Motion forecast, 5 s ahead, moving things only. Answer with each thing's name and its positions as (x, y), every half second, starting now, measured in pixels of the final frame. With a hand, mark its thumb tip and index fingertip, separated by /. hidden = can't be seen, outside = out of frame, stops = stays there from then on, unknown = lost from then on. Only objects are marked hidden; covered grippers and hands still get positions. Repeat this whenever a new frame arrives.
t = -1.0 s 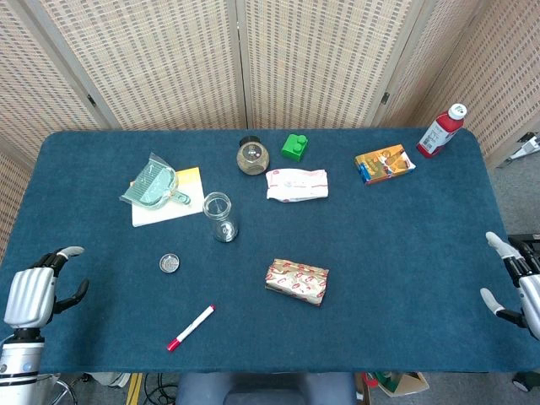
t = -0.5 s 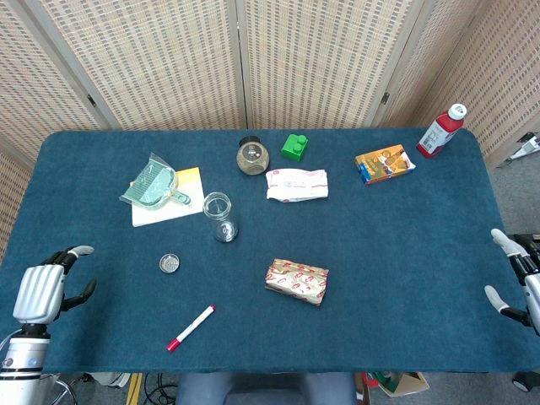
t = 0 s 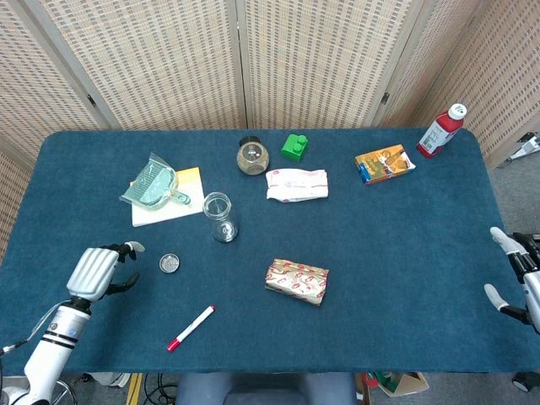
small round metal strainer: (170, 263) (170, 263) (170, 263) (170, 263) (170, 263) (169, 260) (165, 249) (171, 228) (191, 208) (208, 203) (214, 201)
left robot hand: (138, 274)/(143, 249) (170, 271)/(175, 255) (172, 267)/(177, 256) (173, 266)/(174, 258) (172, 267)/(172, 259) (170, 264)/(170, 256) (165, 250)/(165, 244) (171, 229)/(169, 222) (190, 208)/(188, 202) (208, 204)/(208, 197) (213, 202)/(212, 197)
right robot hand: (486, 285)/(492, 229) (486, 286)/(492, 229) (492, 288)/(498, 231) (494, 289)/(501, 232) (496, 291)/(504, 234) (497, 291)/(505, 234) (497, 290)/(505, 234) (496, 291)/(505, 234) (500, 289)/(509, 231) (509, 287)/(522, 229) (510, 289)/(522, 230)

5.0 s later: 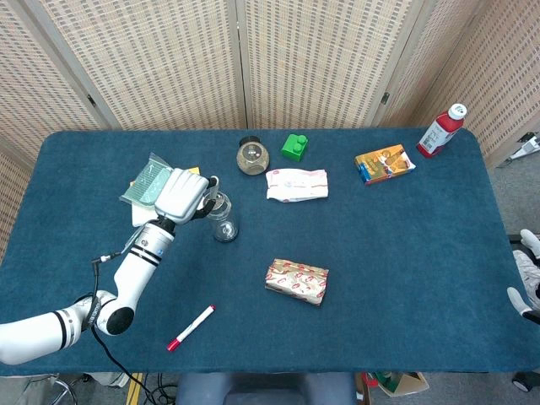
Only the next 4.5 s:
left robot hand: (213, 202)/(212, 197) (214, 204)/(214, 198) (214, 206)/(216, 194) (206, 208)/(210, 189) (189, 213)/(195, 186) (165, 220)/(169, 188) (142, 231)/(143, 198) (121, 248)/(120, 214) (92, 273)/(88, 239) (88, 283)/(84, 249)
right robot hand: (510, 289)/(522, 230) (510, 290)/(524, 232) (511, 290)/(525, 232) (511, 290)/(525, 231) (511, 288)/(525, 230) (511, 287)/(524, 229) (508, 288)/(520, 230) (505, 290)/(515, 232) (498, 291)/(507, 234) (494, 290)/(503, 234)

